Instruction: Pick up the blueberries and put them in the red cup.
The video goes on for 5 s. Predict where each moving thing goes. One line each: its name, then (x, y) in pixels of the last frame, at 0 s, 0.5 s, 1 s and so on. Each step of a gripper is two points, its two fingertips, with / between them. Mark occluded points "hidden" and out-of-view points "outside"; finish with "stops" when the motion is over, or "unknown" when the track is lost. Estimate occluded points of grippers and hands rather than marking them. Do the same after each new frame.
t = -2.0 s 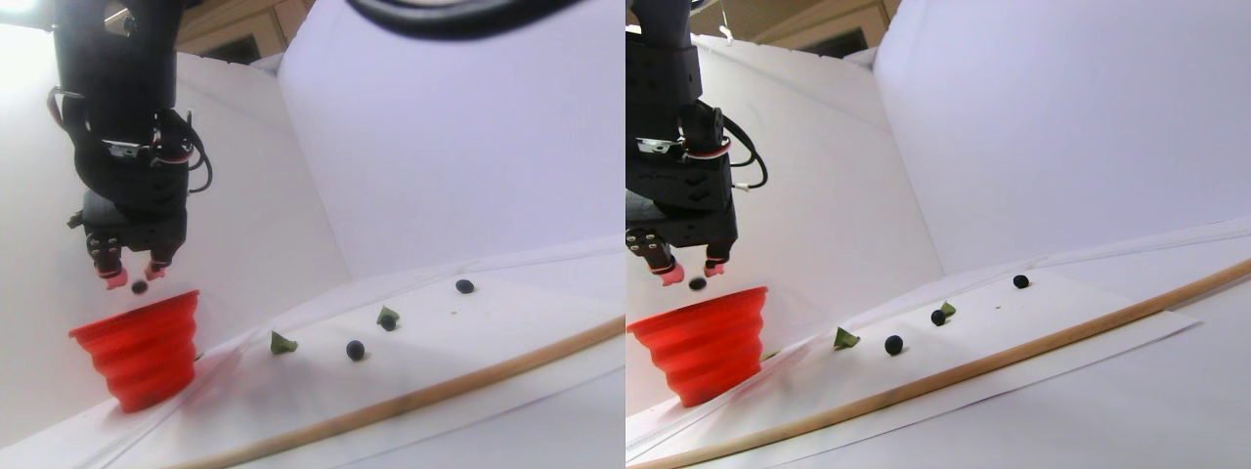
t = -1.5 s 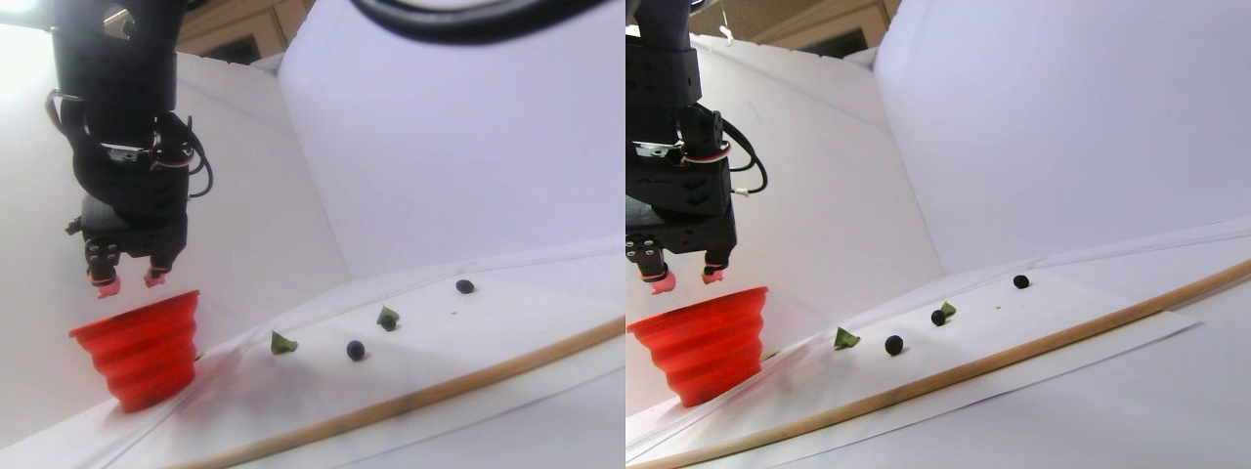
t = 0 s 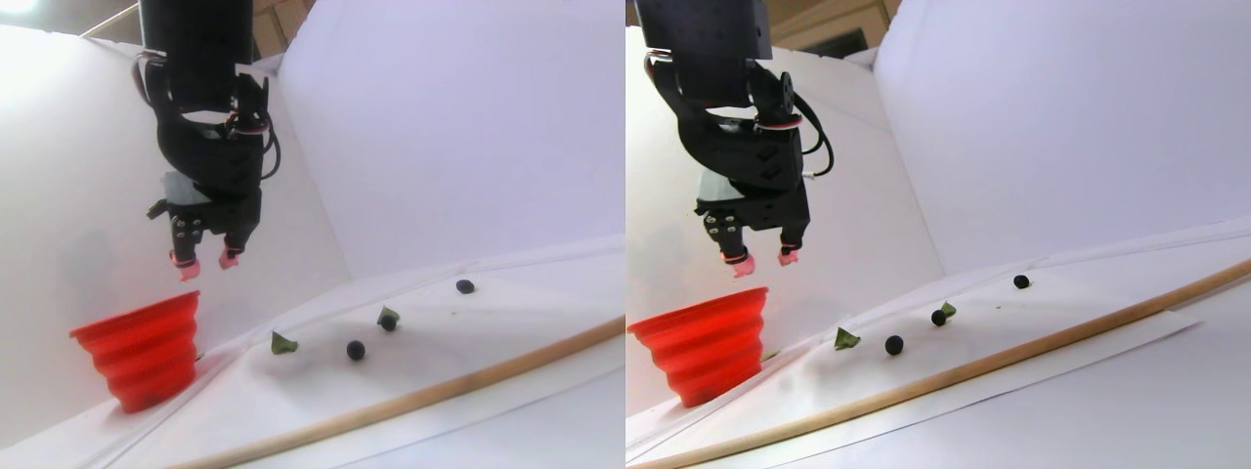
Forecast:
black gripper with pink fingertips: (190, 274)/(227, 264) (223, 283)/(258, 270) (241, 289)/(276, 275) (267, 296)/(301, 281) (289, 308)/(323, 292) (304, 327)/(339, 309) (316, 340)/(351, 319) (322, 354)/(358, 330) (327, 364)/(363, 339) stops

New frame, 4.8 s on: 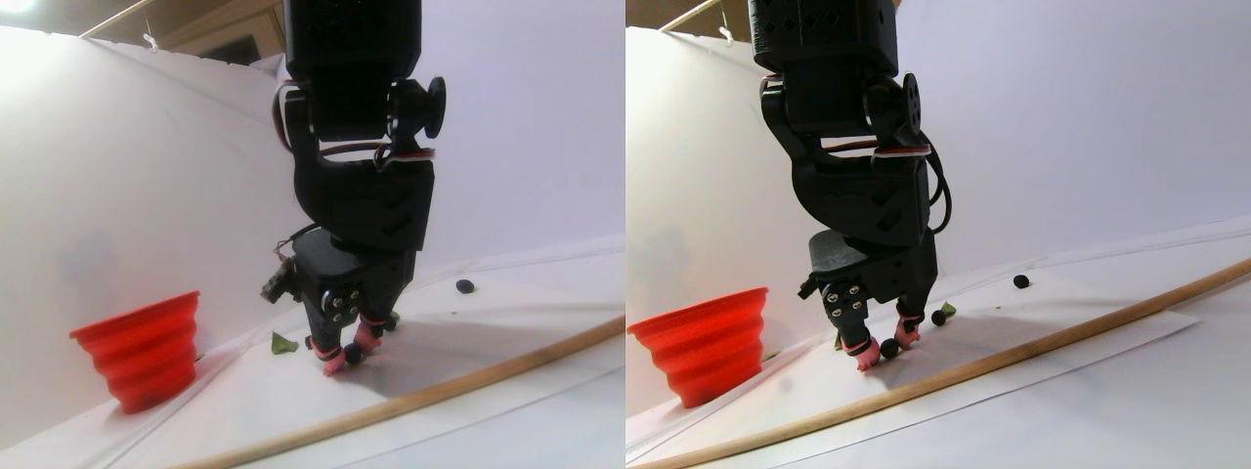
dark blueberry: (352, 354) (352, 354) (330, 336) (308, 313) (278, 296) (243, 279) (215, 266) (193, 246) (170, 240) (150, 258) (141, 264)
black gripper with pink fingertips: (336, 365)/(366, 344) (336, 365)/(366, 344) (317, 344)/(344, 328) (293, 320)/(321, 308) (262, 301)/(292, 292) (228, 283)/(258, 275) (199, 270)/(231, 262) (177, 250)/(208, 243) (155, 244)/(185, 237) (134, 262)/(166, 254) (116, 270)/(154, 261)

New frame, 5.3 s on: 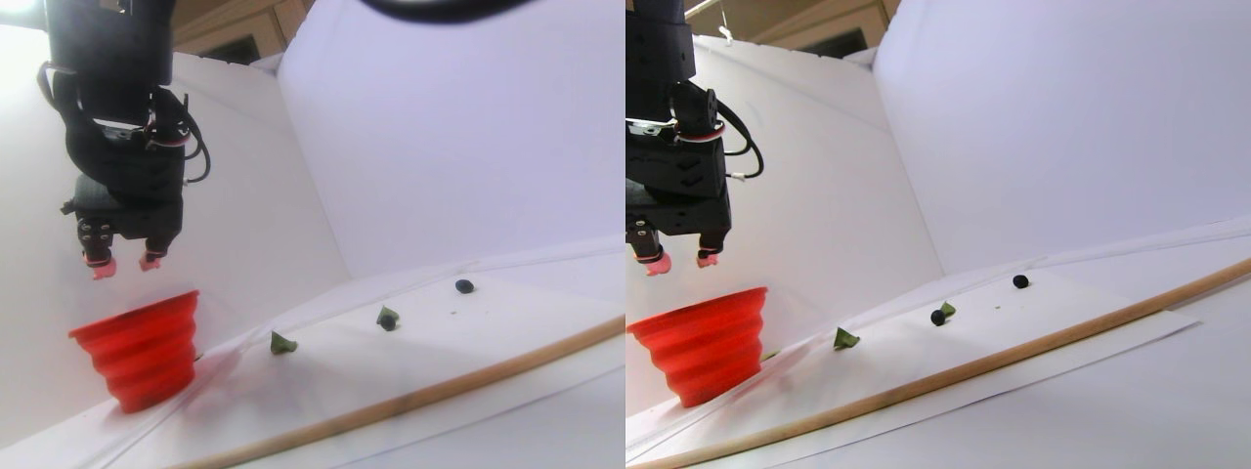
black gripper with pink fingertips: (106, 274)/(150, 264) (127, 281)/(172, 272) (168, 270)/(207, 262) (204, 270)/(241, 261) (240, 271)/(276, 260) (273, 274)/(307, 262) (303, 279)/(337, 265) (334, 283)/(368, 268) (356, 281)/(389, 264) (362, 305)/(395, 287) (362, 311)/(395, 292)

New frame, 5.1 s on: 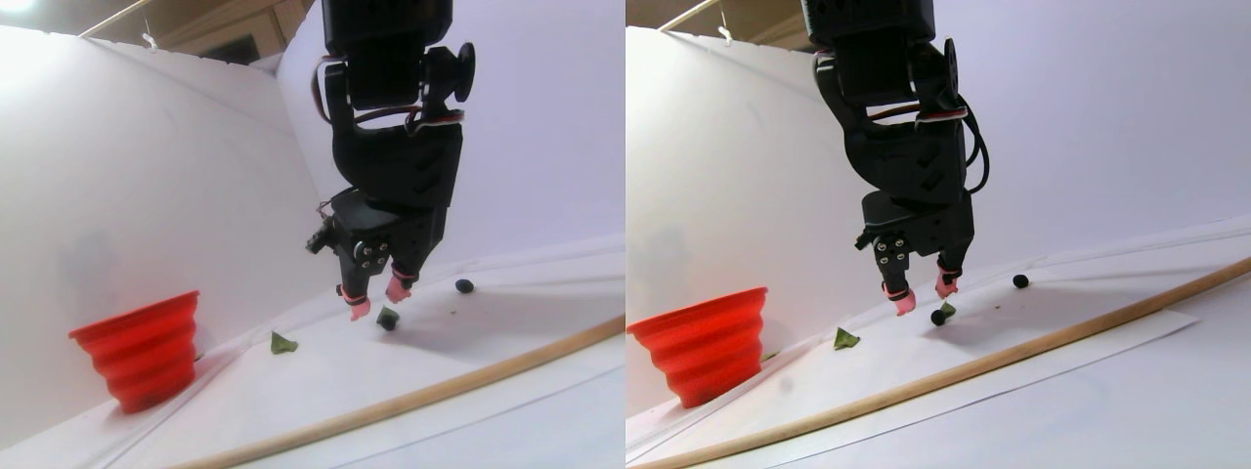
dark blueberry: (389, 322) (389, 322) (389, 322) (389, 322) (389, 322) (390, 322) (382, 315) (368, 303) (346, 290) (315, 274) (281, 261)
black gripper with pink fingertips: (362, 313)/(395, 293) (366, 324)/(401, 304) (368, 328)/(403, 308) (369, 329)/(403, 310) (369, 331)/(404, 312) (373, 332)/(402, 315) (367, 324)/(393, 308) (354, 309)/(381, 296) (334, 295)/(360, 285) (301, 278)/(328, 269) (266, 265)/(295, 257)

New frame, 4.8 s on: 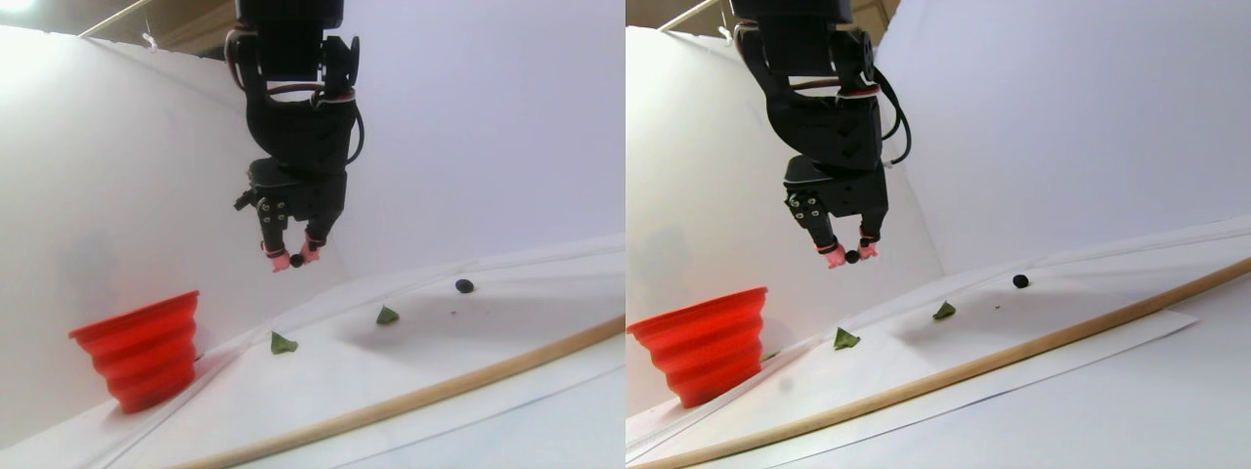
dark blueberry: (297, 260) (257, 262) (217, 260) (189, 254) (169, 254) (149, 257) (138, 272) hidden hidden hidden hidden
black gripper with pink fingertips: (281, 264)/(311, 256) (242, 266)/(271, 258) (201, 264)/(233, 257) (174, 256)/(205, 252) (153, 256)/(186, 251) (132, 259)/(165, 253) (121, 276)/(154, 269) (110, 279)/(152, 272) (123, 285)/(167, 276) (159, 281)/(200, 272) (188, 276)/(227, 266)

